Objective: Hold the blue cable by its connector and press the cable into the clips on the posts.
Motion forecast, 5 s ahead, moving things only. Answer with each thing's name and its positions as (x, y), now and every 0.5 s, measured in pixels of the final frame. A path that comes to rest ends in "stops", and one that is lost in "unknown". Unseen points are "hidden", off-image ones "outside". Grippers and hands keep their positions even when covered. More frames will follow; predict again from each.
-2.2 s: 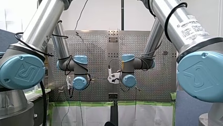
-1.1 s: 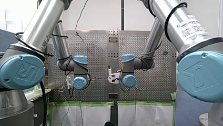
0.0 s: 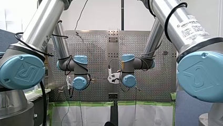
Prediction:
blue cable: (80, 96) (80, 96) (80, 96) (80, 96) (80, 97) (80, 97) (79, 98) (78, 99) (78, 99) (77, 100) (83, 94)
robot's left gripper: (88, 77) (88, 77) (88, 77) (88, 77) (88, 77) (88, 77) (87, 81) (87, 81) (87, 81) (88, 80) (92, 69)
robot's right gripper: (119, 75) (119, 75) (119, 75) (119, 75) (119, 75) (119, 75) (119, 75) (119, 75) (118, 80) (120, 89) (116, 76)

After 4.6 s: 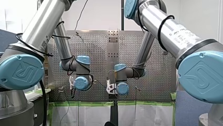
blue cable: (78, 100) (84, 93) (85, 85) (83, 83) (81, 81) (78, 80) (74, 78) (71, 77) (69, 76) stops
robot's left gripper: (90, 79) (91, 67) (91, 55) (87, 53) (84, 50) (80, 51) (76, 48) (72, 41) (68, 37) (70, 36) (69, 35)
robot's right gripper: (120, 88) (115, 72) (114, 59) (111, 46) (108, 46) (105, 45) (101, 44) (99, 40) (98, 35) (98, 32) (99, 32)

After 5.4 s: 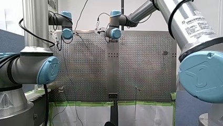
blue cable: (68, 74) (69, 74) (71, 73) (72, 73) (74, 73) stops
robot's left gripper: (69, 35) (69, 36) (70, 36) (70, 37) (70, 35) (70, 36) (70, 38) (69, 39) (68, 40) (67, 41) (69, 38)
robot's right gripper: (99, 32) (100, 32) (102, 32) (103, 33) (106, 35) (107, 35) (108, 37) stops

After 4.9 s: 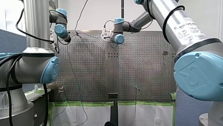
blue cable: (74, 74) (76, 73) (76, 72) (76, 72) (75, 72) (76, 72) (77, 72) stops
robot's left gripper: (68, 39) (70, 33) (74, 32) (76, 32) (77, 32) (76, 32) (74, 32) (74, 32) (75, 32) (77, 33) (83, 29)

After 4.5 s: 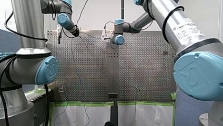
blue cable: (77, 72) (78, 72) (78, 72) (78, 73) (78, 73) (79, 73) (78, 73) (77, 74) (76, 77) (75, 80) (74, 81)
robot's left gripper: (77, 33) (83, 29) (84, 32) (86, 34) (86, 34) (85, 34) (85, 34) (84, 35) (87, 43) (89, 51) (91, 59)
robot's right gripper: (107, 39) (108, 39) (109, 39) (109, 39) (109, 39) (109, 40) (109, 40) (109, 41) (110, 47) (112, 58) (115, 69)

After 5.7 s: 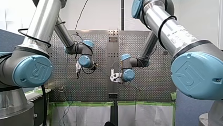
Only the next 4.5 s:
blue cable: (71, 82) (71, 80) (70, 78) (70, 76) (75, 73) (79, 69) (84, 66) (88, 69) (91, 68) (92, 68)
robot's left gripper: (95, 67) (98, 74) (100, 80) (107, 84) (116, 90) (123, 95) (124, 98) (126, 95) (128, 95) (129, 90)
robot's right gripper: (119, 80) (123, 88) (128, 94) (134, 95) (139, 96) (143, 97) (147, 97) (153, 93) (154, 90) (158, 89)

